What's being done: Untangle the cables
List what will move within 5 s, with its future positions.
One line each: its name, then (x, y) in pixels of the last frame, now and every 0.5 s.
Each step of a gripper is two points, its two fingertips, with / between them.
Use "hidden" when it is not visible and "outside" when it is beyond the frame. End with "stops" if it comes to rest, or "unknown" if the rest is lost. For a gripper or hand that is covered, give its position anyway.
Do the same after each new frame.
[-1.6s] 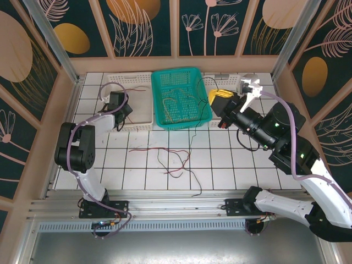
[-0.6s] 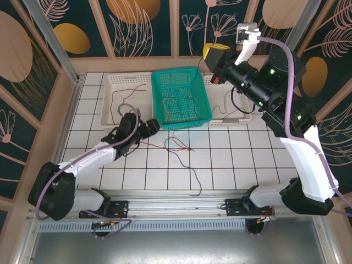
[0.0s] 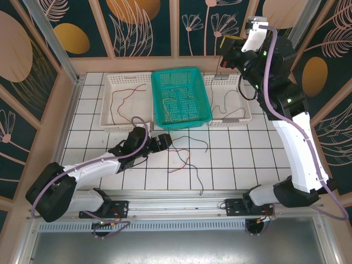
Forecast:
black cable: (213, 88) (220, 94) (224, 103) (221, 106) stops
black cable: (189, 157) (189, 157) (189, 157) (189, 157) (189, 157) (189, 157) (189, 157) (189, 157) (189, 157) (191, 158) (182, 161)
red cable: (173, 155) (173, 155) (173, 155) (173, 155) (173, 155) (173, 155) (173, 155) (173, 155) (173, 154) (172, 148) (163, 125)
robot's left gripper: (159, 142)/(171, 138) (159, 145)/(171, 142) (160, 146)/(171, 144) (159, 147)/(170, 144) (158, 148)/(170, 145) (158, 150)/(170, 147) (158, 155)/(169, 152) (169, 168)/(179, 168) (171, 172)/(176, 172) (174, 168)/(174, 168) (165, 131)/(165, 131)
robot's right gripper: (225, 38)/(225, 38) (238, 38)/(238, 38) (234, 66)/(234, 66) (223, 92)/(225, 93) (218, 87)/(229, 91) (192, 144)/(202, 144) (187, 159)/(196, 158) (194, 167)/(202, 167) (191, 166)/(200, 166) (191, 167)/(199, 166) (194, 167)/(198, 166)

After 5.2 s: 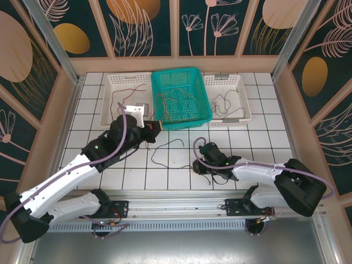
black cable: (176, 162) (176, 162) (173, 161) (170, 161) (167, 160) (167, 160) (167, 160) (167, 159) (168, 151) (179, 129) (222, 85)
red cable: (157, 113) (124, 67) (127, 76) (131, 84) (134, 93) (137, 100) stops
robot's left gripper: (159, 122)/(160, 122) (131, 87)/(132, 87) (126, 82)/(126, 82) (132, 94)/(132, 94) (137, 103)/(137, 103) (137, 111)/(141, 109) (128, 100)/(141, 93) (118, 99)/(134, 91) (106, 115)/(125, 109) (104, 117)/(123, 111) (105, 118)/(124, 112)
robot's right gripper: (194, 166)/(198, 166) (187, 171)/(193, 169) (180, 170)/(186, 168) (179, 169)/(181, 168) (178, 170)/(178, 170) (174, 167)/(182, 163) (176, 167)/(183, 163) (178, 167)/(183, 164) (179, 164)/(179, 164) (190, 127)/(190, 127) (233, 86)/(233, 86)

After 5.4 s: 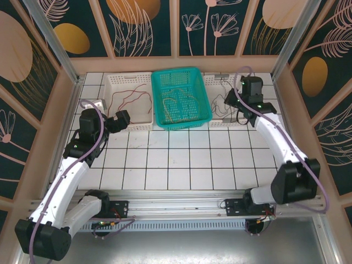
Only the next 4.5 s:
black cable: (227, 96) (223, 99) (224, 101) stops
robot's left gripper: (105, 118)/(124, 113) (106, 119)/(125, 114) (107, 119)/(126, 114) (107, 119)/(126, 114) (101, 120)/(120, 114) (98, 130)/(117, 121) (94, 132)/(112, 122) (90, 130)/(110, 122) (88, 125)/(108, 119) (91, 122)/(111, 117)
robot's right gripper: (231, 95)/(231, 95) (224, 102)/(224, 102) (223, 99)/(225, 99) (230, 80)/(236, 83) (240, 101)/(257, 110) (248, 115)/(266, 124) (242, 121)/(260, 126) stops

